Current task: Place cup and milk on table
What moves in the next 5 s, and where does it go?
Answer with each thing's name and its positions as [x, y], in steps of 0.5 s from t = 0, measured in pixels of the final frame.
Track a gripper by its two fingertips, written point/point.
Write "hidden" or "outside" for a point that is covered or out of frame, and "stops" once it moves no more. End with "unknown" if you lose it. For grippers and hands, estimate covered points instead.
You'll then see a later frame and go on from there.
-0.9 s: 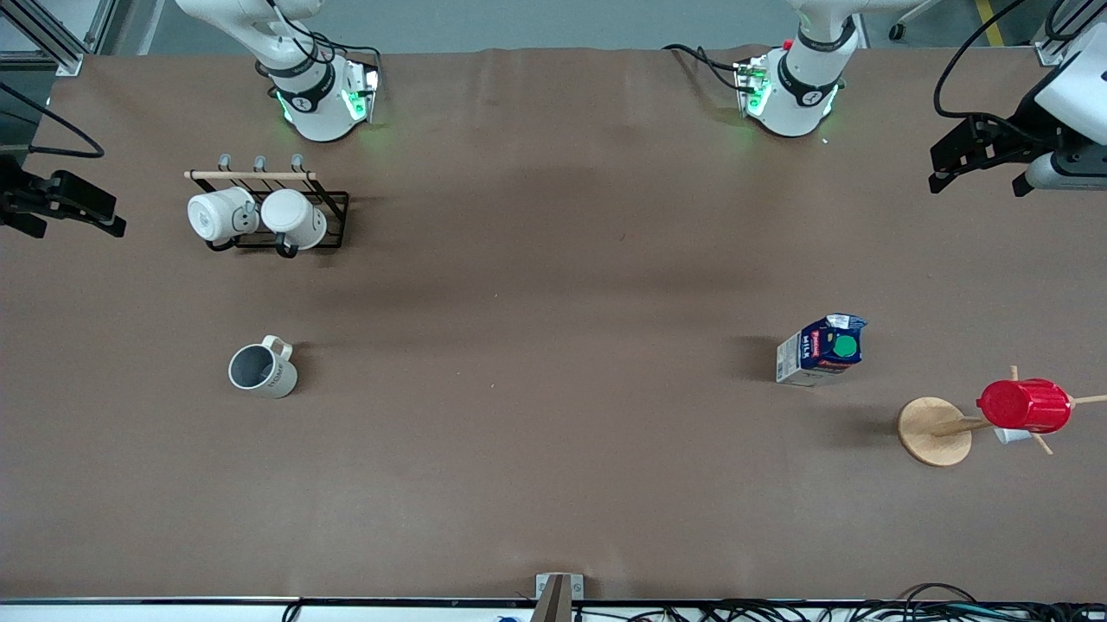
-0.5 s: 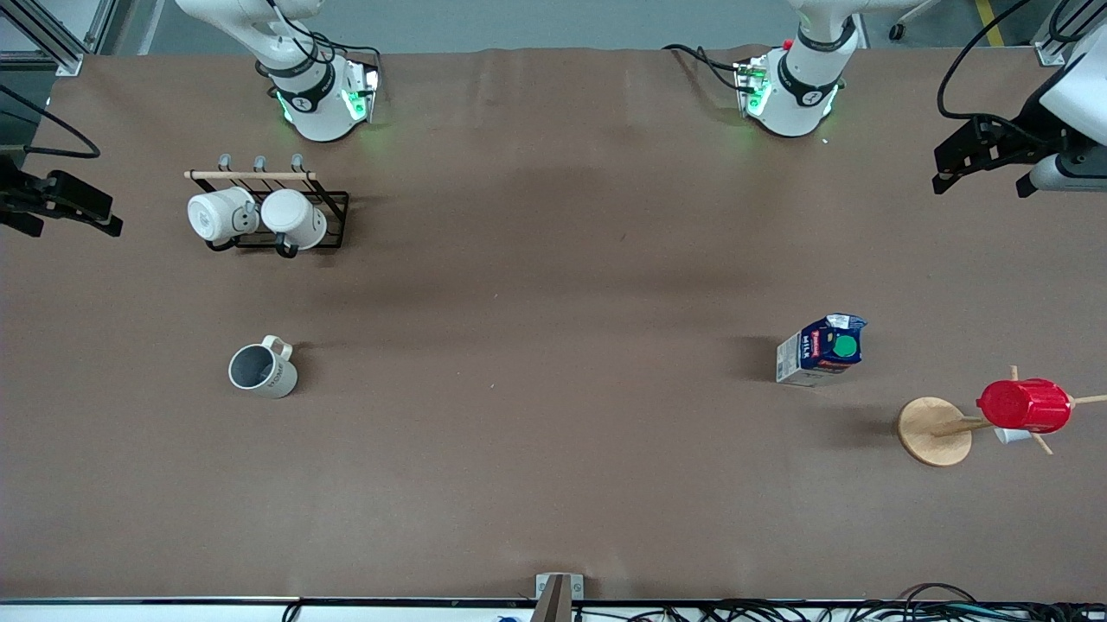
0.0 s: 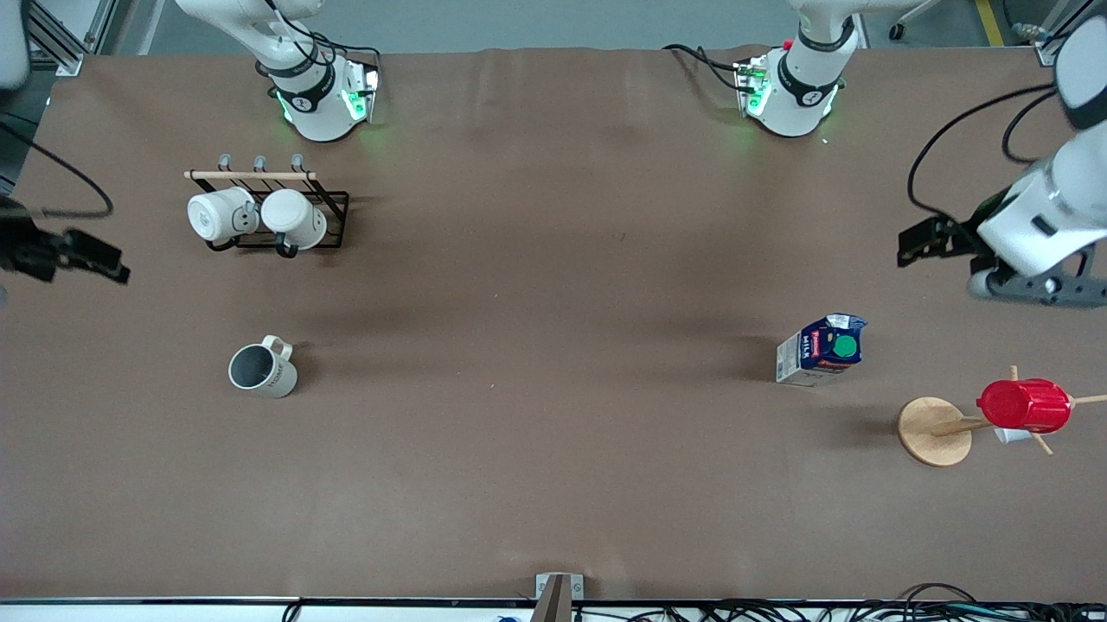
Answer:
white mug with grey inside: [263, 368] [263, 368] [263, 368] [263, 368] [262, 373] [295, 361] [419, 340] [510, 340] [544, 340] stops
blue and white milk carton: [820, 351] [820, 351] [820, 351] [820, 351] [821, 352] [841, 354] [861, 353] [870, 354] [859, 353] [809, 347] [762, 343]
robot's left gripper: [901, 262]/[969, 269] [860, 315]/[919, 322] [824, 333]/[877, 341] [818, 336]/[860, 342] [827, 339]/[846, 342] [854, 338]/[875, 341] [873, 335]/[895, 338] [883, 337]/[905, 339] [880, 337]/[902, 339] [831, 335]/[853, 335] [763, 333]/[784, 330]
robot's right gripper: [57, 276]/[125, 278] [163, 354]/[216, 356] [206, 370]/[254, 371] [224, 375]/[256, 375] [238, 377]/[240, 377] [260, 369]/[263, 369] [397, 348]/[399, 347] [490, 350]/[493, 349] [527, 347]/[529, 346] [521, 351]/[542, 345] [469, 345]/[524, 342]

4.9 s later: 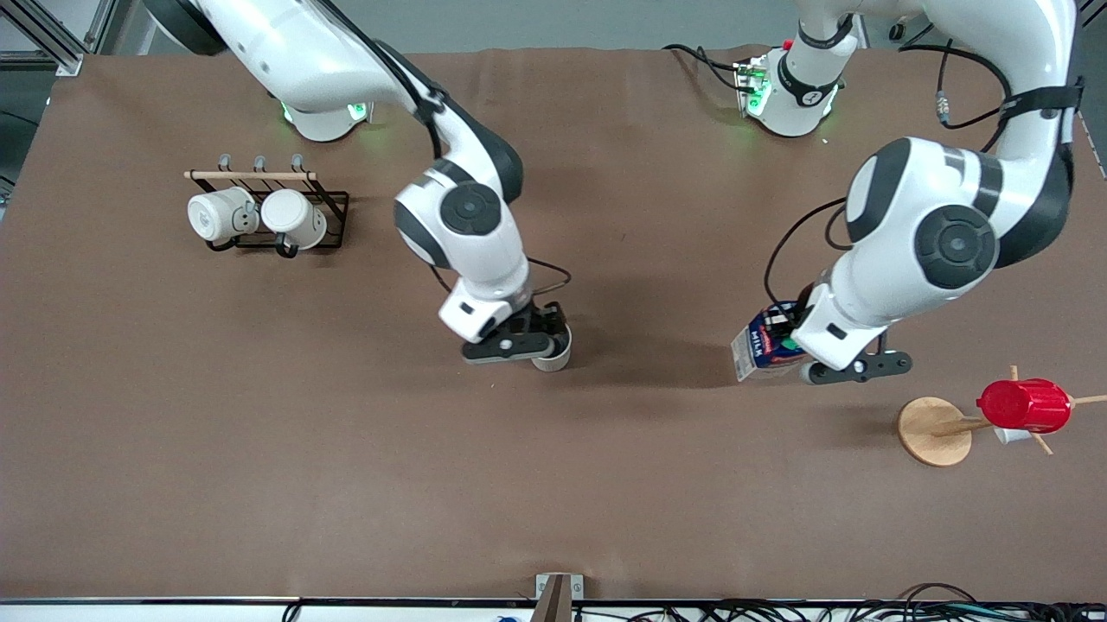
blue and white milk carton: [770, 342] [731, 345] [692, 347] [650, 347] [612, 337] [602, 334] stops
robot's left gripper: [774, 332]/[795, 330] [727, 334]/[747, 330] [693, 335]/[712, 330] [646, 336]/[665, 332] [603, 318]/[622, 317] [588, 317]/[607, 317] [579, 321]/[619, 320] [680, 345]/[740, 334] [851, 325]/[917, 318] [929, 266]/[1003, 266] [910, 205]/[984, 205]
robot's right gripper: [499, 347]/[550, 341] [270, 325]/[334, 342] [110, 275]/[178, 289] [32, 222]/[102, 229] [41, 228]/[110, 235] stops

